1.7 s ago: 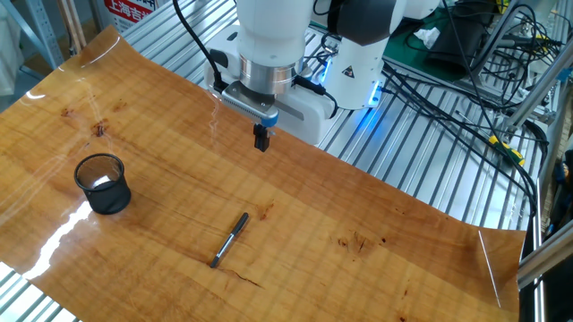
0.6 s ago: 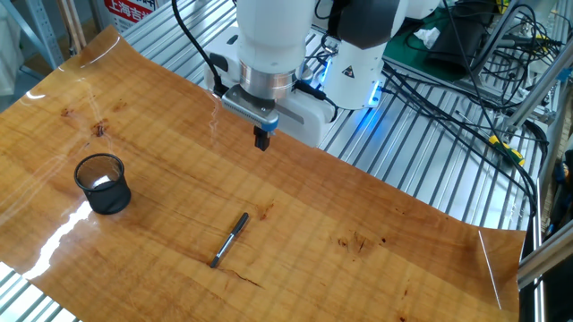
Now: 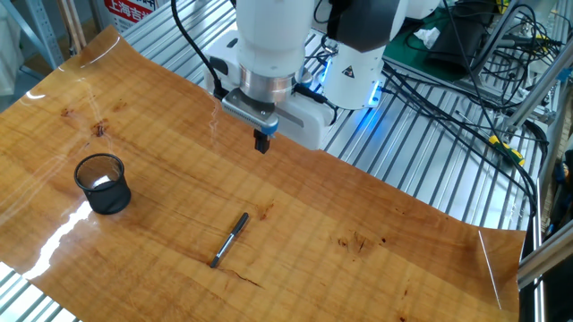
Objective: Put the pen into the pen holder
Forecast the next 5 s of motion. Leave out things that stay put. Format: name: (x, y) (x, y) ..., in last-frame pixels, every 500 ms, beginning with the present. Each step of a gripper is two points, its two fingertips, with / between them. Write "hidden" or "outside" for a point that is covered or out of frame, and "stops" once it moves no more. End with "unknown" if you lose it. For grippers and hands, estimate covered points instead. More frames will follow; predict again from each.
gripper: (261, 150)/(261, 150) (260, 162)/(260, 162) (253, 176)/(253, 176) (251, 182)/(251, 182) (250, 193)/(250, 193) stops

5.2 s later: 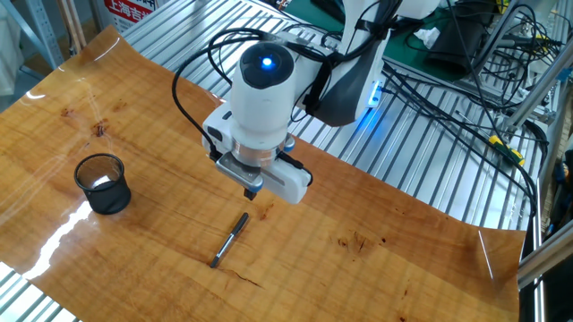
gripper: (250, 196)/(250, 196) (247, 213)/(247, 213) (240, 217)/(240, 217) (238, 220)/(238, 220) (242, 219)/(242, 219) (241, 221)/(241, 221) (241, 221)/(241, 221) (241, 221)/(241, 221) (241, 221)/(241, 221) (225, 212)/(257, 231) (226, 215)/(258, 233)

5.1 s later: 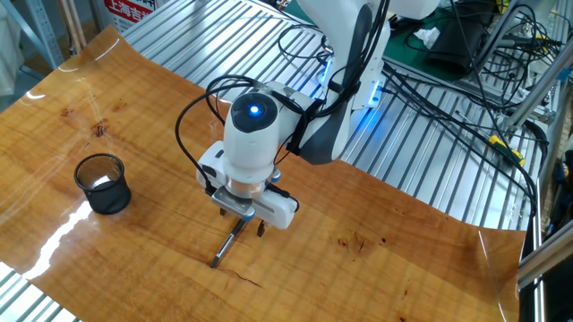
black and silver pen: (229, 240) (229, 240) (229, 240) (229, 240) (229, 240) (230, 241) (230, 240) (231, 238) (230, 231) (229, 213) (222, 198)
gripper: (226, 215)/(259, 233) (225, 215)/(259, 233) (226, 216)/(259, 233) (226, 216)/(259, 233) (226, 216)/(259, 233) (226, 216)/(259, 233) (226, 216)/(259, 233) (241, 221)/(243, 222) (242, 215)/(244, 216) (242, 196)/(244, 197) (242, 177)/(244, 178)

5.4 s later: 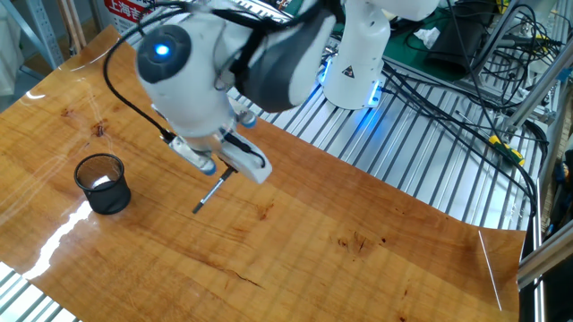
black and silver pen: (216, 187) (211, 182) (206, 179) (203, 177) (199, 170) (184, 156) (169, 145) (155, 140) (152, 140) (151, 140) (144, 141)
gripper: (233, 166)/(235, 167) (229, 161)/(231, 163) (226, 159)/(228, 161) (225, 160)/(226, 161) (219, 156)/(220, 157) (200, 140)/(201, 142) (185, 130)/(186, 131) (172, 127)/(172, 128) (172, 127)/(173, 129) (173, 129)/(173, 131) (163, 130)/(163, 132)

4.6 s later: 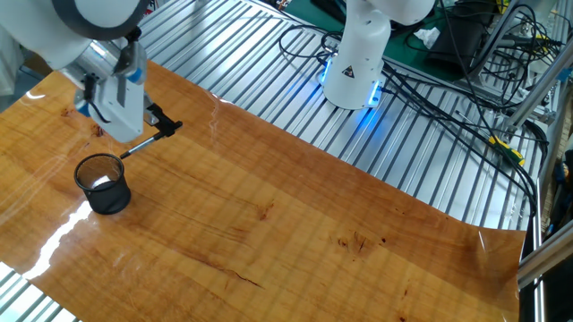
black and silver pen: (151, 140) (142, 141) (133, 142) (132, 142) (133, 143) (133, 145) (132, 152) (129, 157) (126, 157) stops
gripper: (171, 130)/(171, 131) (161, 130)/(161, 132) (152, 132)/(152, 134) (152, 133)/(152, 135) (153, 133)/(152, 135) (153, 134)/(153, 136) (152, 142)/(151, 144) (148, 150)/(148, 152) (147, 152)/(147, 154) (142, 149)/(141, 151) (141, 148)/(141, 150)

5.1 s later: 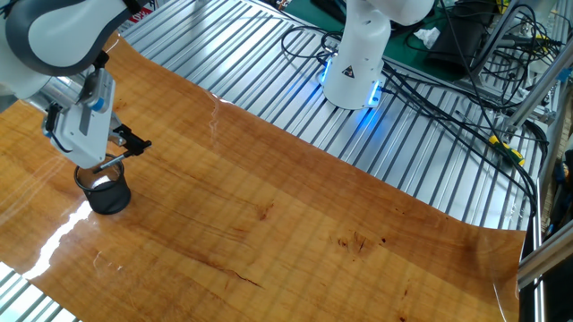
black and silver pen: (123, 157) (123, 157) (122, 162) (132, 169) (181, 184) stops
gripper: (141, 148)/(141, 150) (141, 148)/(141, 150) (141, 148)/(141, 150) (141, 148)/(141, 150) (141, 148)/(141, 150) (142, 133)/(140, 166) (142, 134)/(141, 166) (152, 131)/(159, 164) (155, 130)/(166, 162) (161, 136)/(174, 166) (161, 137)/(174, 167)

